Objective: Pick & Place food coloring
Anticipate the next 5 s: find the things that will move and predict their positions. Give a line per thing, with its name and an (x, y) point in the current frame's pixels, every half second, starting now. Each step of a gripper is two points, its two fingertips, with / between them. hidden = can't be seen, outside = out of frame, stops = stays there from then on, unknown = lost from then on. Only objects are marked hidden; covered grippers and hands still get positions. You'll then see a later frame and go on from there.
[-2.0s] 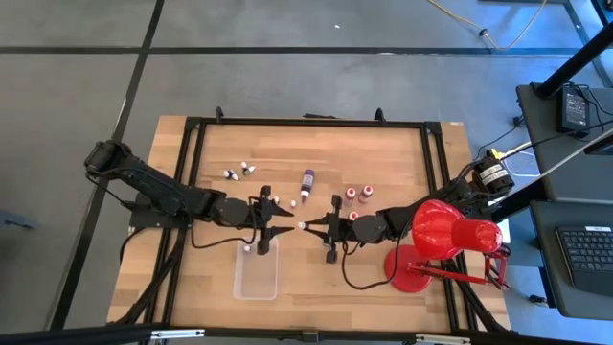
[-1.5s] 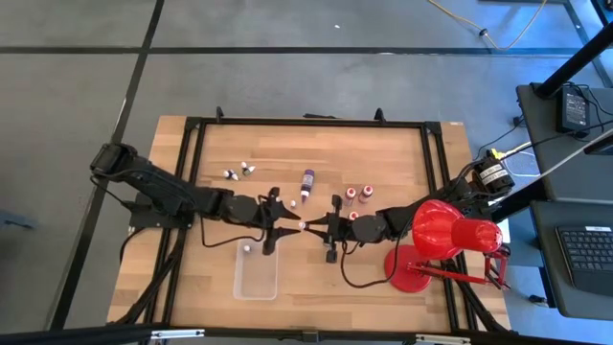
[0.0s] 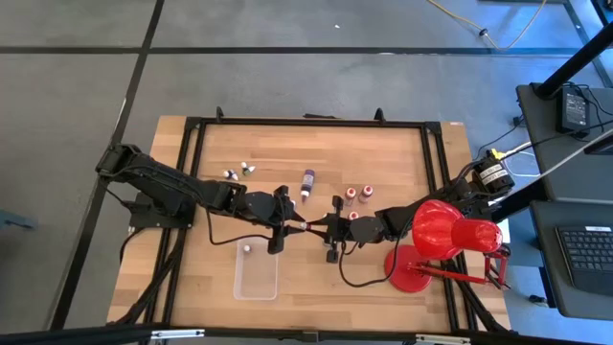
small white-capped food coloring bottle: (304, 226) (305, 226) (306, 229) (289, 235) (271, 240) hidden hidden hidden hidden hidden hidden
robot's left gripper: (305, 222)/(305, 230) (305, 224)/(305, 228) (302, 225)/(302, 230) (281, 238)/(281, 242) (265, 246)/(265, 250) (260, 245)/(261, 249) (258, 243)/(259, 247) stops
robot's right gripper: (306, 229)/(307, 224) (306, 229)/(307, 224) (307, 233)/(309, 217) (325, 232)/(327, 213) (342, 228)/(343, 209) stops

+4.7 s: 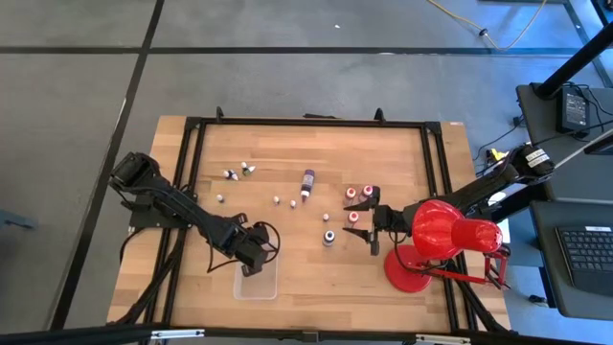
robot's left gripper: (255, 242)/(257, 249) (261, 234)/(264, 241) (274, 215)/(278, 222) (276, 201)/(282, 213) (276, 193)/(281, 203) (273, 193)/(278, 201) (275, 192)/(279, 200) (274, 196)/(278, 204) (275, 196)/(278, 202) (276, 199)/(277, 202) (273, 215)/(275, 219)

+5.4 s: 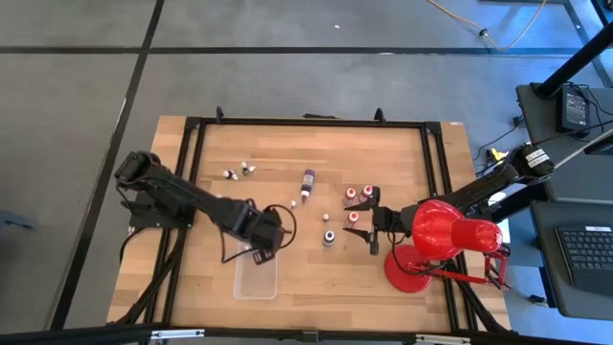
robot's left gripper: (263, 232)/(264, 236) (262, 240)/(264, 244) (261, 242)/(263, 246) (261, 242)/(263, 246) (261, 241)/(264, 246) (260, 241)/(264, 248) (268, 224)/(272, 231) (294, 208)/(298, 215) (296, 193)/(301, 200) (293, 194)/(302, 204) (293, 197)/(301, 207)

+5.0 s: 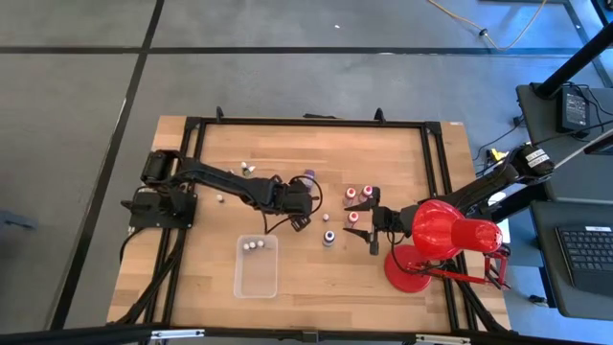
robot's left gripper: (293, 197)/(301, 207) (291, 198)/(297, 205) (293, 201)/(295, 204) (287, 208)/(289, 211) (271, 241)/(273, 245) stops

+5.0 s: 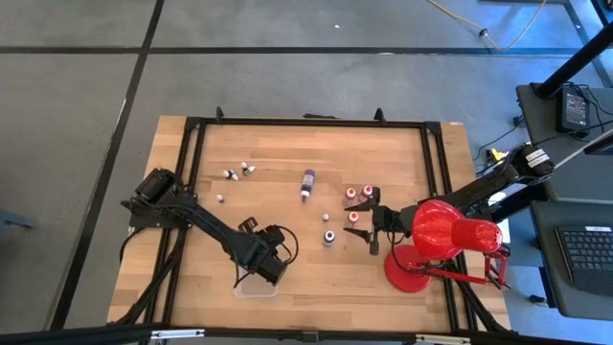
robot's left gripper: (269, 240)/(272, 244) (268, 240)/(271, 244) (268, 240)/(272, 246) (266, 234)/(270, 243) (260, 216)/(266, 223) (223, 196)/(232, 200) (216, 194)/(224, 196) (213, 196)/(221, 198) (219, 195)/(227, 196) stops

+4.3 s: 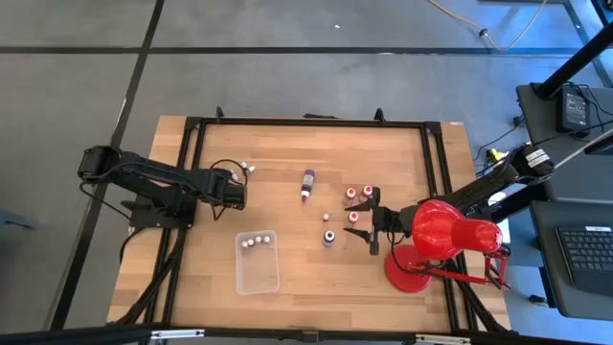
robot's left gripper: (218, 197)/(226, 199) (220, 198)/(224, 199) (223, 198)/(226, 199) (259, 209)/(260, 212) (263, 247)/(264, 250) (252, 254)/(253, 257) (246, 250)/(247, 253) (244, 250)/(245, 254) (243, 250)/(246, 256) (243, 248)/(247, 256) (268, 225)/(272, 235)

